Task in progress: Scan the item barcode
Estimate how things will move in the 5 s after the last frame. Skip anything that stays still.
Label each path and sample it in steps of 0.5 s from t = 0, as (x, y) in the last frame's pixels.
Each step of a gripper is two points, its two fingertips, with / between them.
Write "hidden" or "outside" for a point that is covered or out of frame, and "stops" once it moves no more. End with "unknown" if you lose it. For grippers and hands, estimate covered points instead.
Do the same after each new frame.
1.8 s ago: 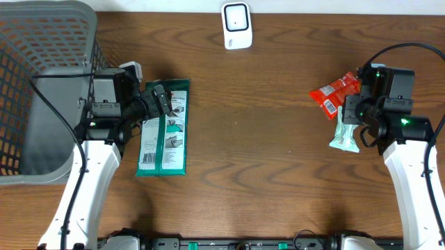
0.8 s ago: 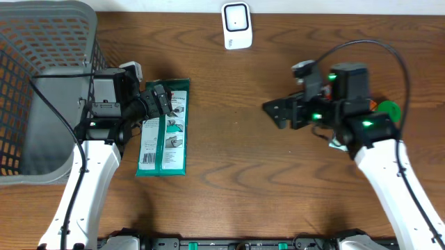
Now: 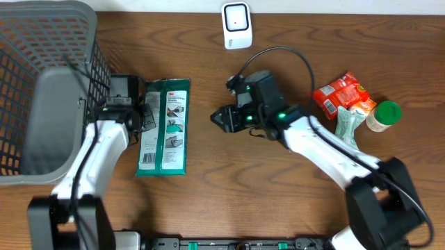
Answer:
green 3M gloves packet: (164, 127) (164, 127) (172, 128) (177, 128) (188, 131) (215, 134) (225, 123) (222, 127) (218, 141) (218, 141) (215, 141)
robot's left gripper: (135, 122)/(141, 120) (138, 134)/(145, 132) (148, 137)/(155, 135) (152, 138)/(158, 136) (149, 136)/(162, 133) (147, 127)/(164, 123) (155, 132)/(171, 129) (156, 132)/(171, 128) (156, 130)/(172, 126) (158, 130)/(173, 126) (173, 130)/(189, 128)
robot's right gripper: (212, 118)/(224, 114) (189, 129)/(202, 125) (181, 130)/(194, 126) (187, 132)/(191, 131) (195, 134)/(195, 134) (224, 133)/(224, 133) (237, 108)/(237, 108) (240, 131)/(240, 131) (230, 139)/(259, 135) (233, 144)/(253, 143) (214, 162)/(229, 160)

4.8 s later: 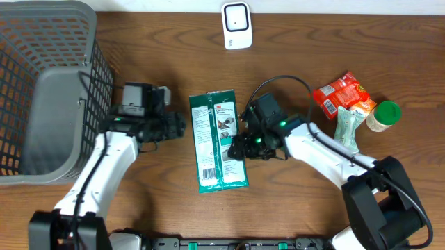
green 3M gloves packet: (218, 141) (210, 140) (209, 140) (209, 140) (205, 138) (202, 136) (213, 127) (232, 103) (224, 81) (209, 60) (211, 32)
robot's left gripper: (171, 127)/(186, 125) (174, 130)/(189, 128) (179, 135)/(192, 134) (181, 141)/(192, 139) (181, 143)/(191, 142) (181, 142)/(192, 141) (164, 112)/(178, 111) (126, 106)/(149, 101) (119, 108)/(151, 100) stops
robot's right gripper: (228, 155)/(244, 154) (198, 167)/(213, 163) (222, 151)/(236, 151) (219, 157)/(230, 157) (204, 150)/(213, 149) (204, 152)/(204, 152) (217, 149)/(217, 149) (251, 130)/(251, 130) (248, 106)/(248, 106) (233, 57)/(233, 57) (231, 22)/(231, 22)

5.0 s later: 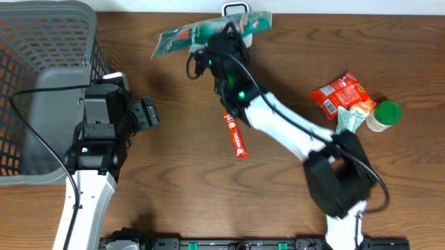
green 3M gloves packet: (211, 32) (201, 17) (206, 29) (205, 28) (224, 49) (244, 70) (263, 91) (316, 88) (322, 93) (317, 100) (312, 108)
robot's right gripper: (231, 22)/(231, 22) (219, 14)/(219, 14) (221, 27)/(221, 27) (221, 26)/(221, 26) (220, 13)/(220, 13) (236, 54)/(236, 54) (279, 103)/(279, 103) (327, 99)/(327, 99) (334, 112)/(358, 110) (306, 97)/(331, 94) (240, 128)/(251, 123)

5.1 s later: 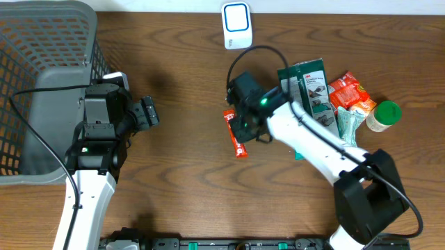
red Nescafe stick sachet: (235, 133) hidden (235, 133) (236, 131) (234, 122) (216, 121) (212, 115) (205, 113) (197, 115) (192, 117) (180, 125)
robot's left gripper: (118, 108)/(151, 101) (118, 108)/(151, 100) (118, 108)/(151, 100) (118, 108)/(151, 100) (118, 108)/(151, 100) (121, 100)/(155, 93) (178, 107)/(200, 109) (185, 109)/(202, 111) (192, 108)/(195, 108) (188, 109)/(188, 109) (173, 121)/(174, 120)
robot's right gripper: (238, 133)/(248, 129) (234, 148)/(244, 144) (238, 147)/(245, 145) (241, 146)/(241, 146) (242, 135)/(242, 135) (224, 136)/(224, 136) (223, 126)/(223, 126) (218, 129)/(218, 129) (211, 131)/(211, 131) (209, 127)/(209, 119) (205, 138)/(213, 128)

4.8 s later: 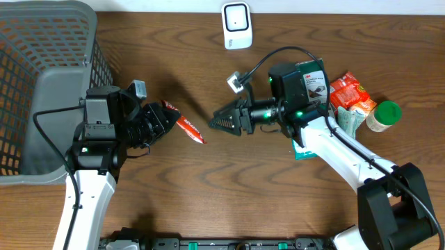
red Nescafe stick sachet: (183, 122) (177, 130) (180, 131) (183, 132) (188, 130) (207, 125) (224, 125) (244, 127) (259, 123) (259, 90) hidden
robot's left gripper: (177, 115)/(178, 114) (174, 125)/(175, 125) (176, 126)/(177, 125) (178, 126)/(179, 125) (173, 117)/(187, 104) (166, 106)/(179, 98) (160, 109)/(171, 102) (148, 112)/(162, 103) (147, 112)/(162, 103) (135, 115)/(159, 99) (135, 115)/(159, 99)
robot's right gripper: (209, 124)/(214, 117) (188, 150)/(195, 133) (193, 150)/(199, 135) (193, 149)/(197, 140) (198, 146)/(198, 146) (225, 144)/(225, 144) (228, 146)/(228, 146) (257, 155)/(257, 155) (262, 150)/(262, 150) (262, 115)/(262, 115) (270, 51)/(270, 51)

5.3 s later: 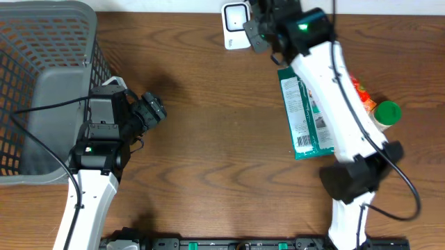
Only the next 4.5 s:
green 3M gloves packet: (311, 109) (311, 109) (311, 109) (311, 109) (311, 109) (310, 110) (304, 112) stops
red Nescafe stick sachet: hidden hidden hidden hidden (302, 19) hidden (340, 94) stops
robot's right gripper: (261, 24)/(261, 24) (246, 25)/(246, 25) (254, 41)/(254, 41) (252, 50)/(252, 50) (321, 56)/(321, 56) (339, 95)/(339, 95) (326, 102)/(353, 99) (304, 93)/(338, 89) (300, 89)/(334, 85) (340, 57)/(394, 40)

